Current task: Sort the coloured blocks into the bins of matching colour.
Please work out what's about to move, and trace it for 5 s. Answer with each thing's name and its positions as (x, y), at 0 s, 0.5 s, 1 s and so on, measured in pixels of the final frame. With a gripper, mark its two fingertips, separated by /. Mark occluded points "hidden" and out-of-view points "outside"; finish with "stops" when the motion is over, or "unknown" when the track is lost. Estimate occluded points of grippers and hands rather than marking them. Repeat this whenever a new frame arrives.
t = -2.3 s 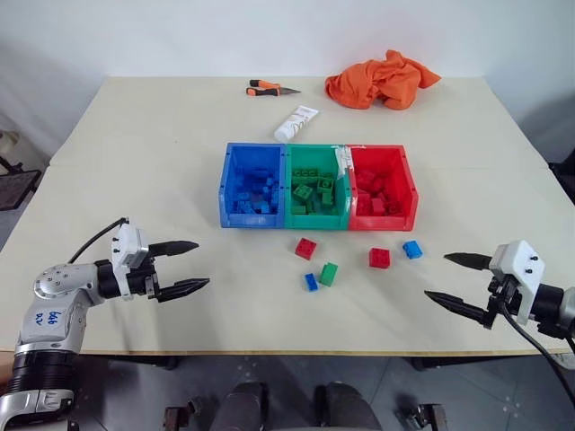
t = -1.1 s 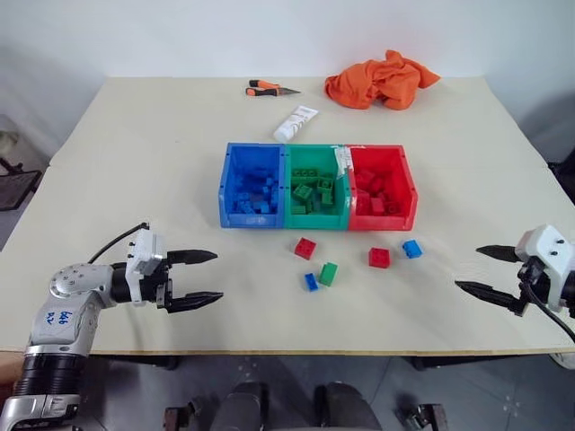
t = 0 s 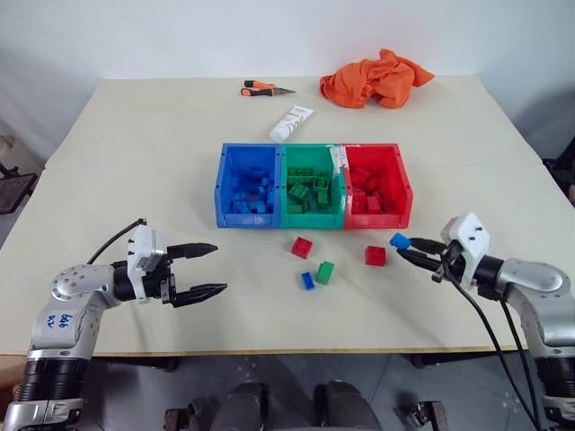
blue square block: (400, 241) (308, 179) (259, 185) (249, 195) stops
red square block: (376, 256) (371, 255) (370, 255) (373, 256) (376, 256) (378, 244) (378, 213) (379, 182) (377, 188) (375, 188) hidden
green block: (324, 273) (321, 273) (320, 273) (323, 273) (325, 273) (326, 273) (327, 273) (327, 274) (328, 274) (326, 273) (325, 244)
left gripper: (218, 248)/(227, 285) (217, 244)/(227, 281) (218, 244)/(230, 280) (222, 241)/(233, 277) stops
right gripper: (405, 240)/(396, 251) (314, 178)/(305, 190) (273, 153)/(260, 177) (334, 202)/(323, 234) (412, 246)/(402, 277) (410, 230)/(398, 259) (401, 196)/(386, 224) (392, 163)/(375, 189) (419, 226)/(406, 266) (405, 240)/(396, 282) (376, 218)/(364, 253)

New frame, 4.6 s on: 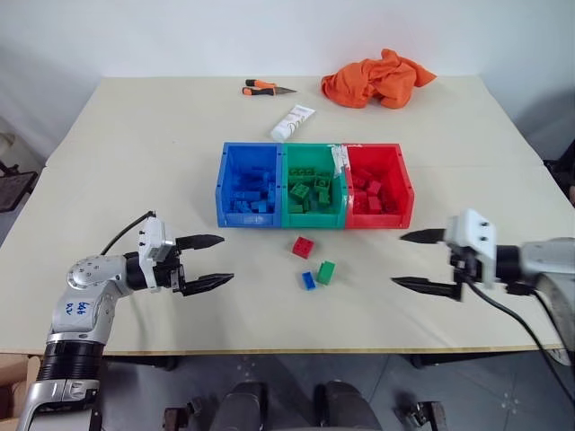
green block: (325, 273) (325, 237) (325, 200) (317, 195) (316, 201) (317, 201) (318, 201) (318, 201) (316, 201) hidden hidden
small narrow blue block: (308, 281) (308, 281) (307, 281) (306, 282) (309, 282) (309, 281) (310, 281) (310, 280) (299, 259) (261, 184) (249, 181)
left gripper: (225, 239)/(234, 275) (226, 241)/(236, 278) (227, 243)/(238, 281) (228, 241)/(240, 279) (231, 240)/(242, 277) (227, 243)/(238, 280) (225, 247)/(236, 284) (224, 250)/(236, 287) (224, 249)/(238, 287) (226, 245)/(239, 283) (226, 242)/(240, 279)
right gripper: (399, 238)/(390, 279) (370, 213)/(358, 246) (341, 188)/(326, 213) (326, 155)/(308, 184) (360, 201)/(352, 244) (406, 245)/(402, 290) (332, 259)/(332, 303) (294, 268)/(297, 304) (288, 252)/(287, 271) (257, 170)/(251, 195) (263, 151)/(251, 188)

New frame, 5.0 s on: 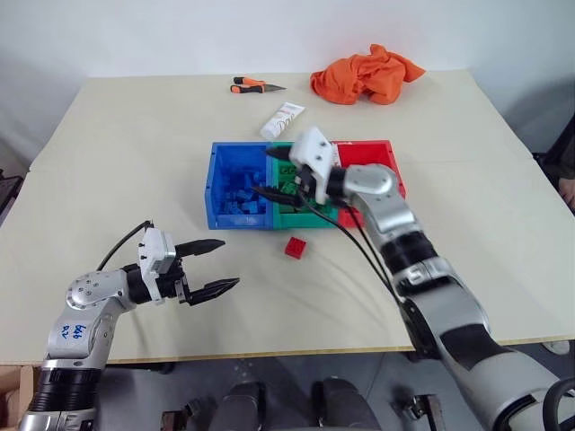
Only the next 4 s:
blue square block: (243, 195) (247, 195) (250, 195) (260, 193) (263, 193) (262, 193) (269, 193) (267, 192) hidden
red square block: hidden hidden (369, 187) (381, 189) (384, 189) (384, 189) (391, 191) stops
green block: hidden hidden (312, 201) (322, 202) (326, 202) (325, 202) hidden hidden (329, 202)
small narrow blue block: (249, 181) (252, 181) (256, 181) (267, 181) (270, 181) (270, 181) (276, 179) (275, 178) hidden
red studded block: (295, 248) (297, 247) (299, 247) (308, 247) (310, 247) (309, 250) (362, 210) (382, 173) (377, 189)
left gripper: (226, 242)/(240, 279) (232, 246)/(248, 281) (238, 250)/(257, 282) (277, 238)/(303, 265) (305, 233)/(329, 259) (314, 237)/(328, 256) (364, 198)/(380, 217) (385, 154)/(408, 175) (380, 132)/(409, 163)
right gripper: (263, 151)/(251, 188) (343, 198)/(334, 235) (422, 246)/(418, 282) (405, 240)/(399, 275) (405, 242)/(397, 277) (411, 243)/(401, 278) (424, 243)/(409, 277) (428, 251)/(409, 283) (428, 241)/(408, 274)

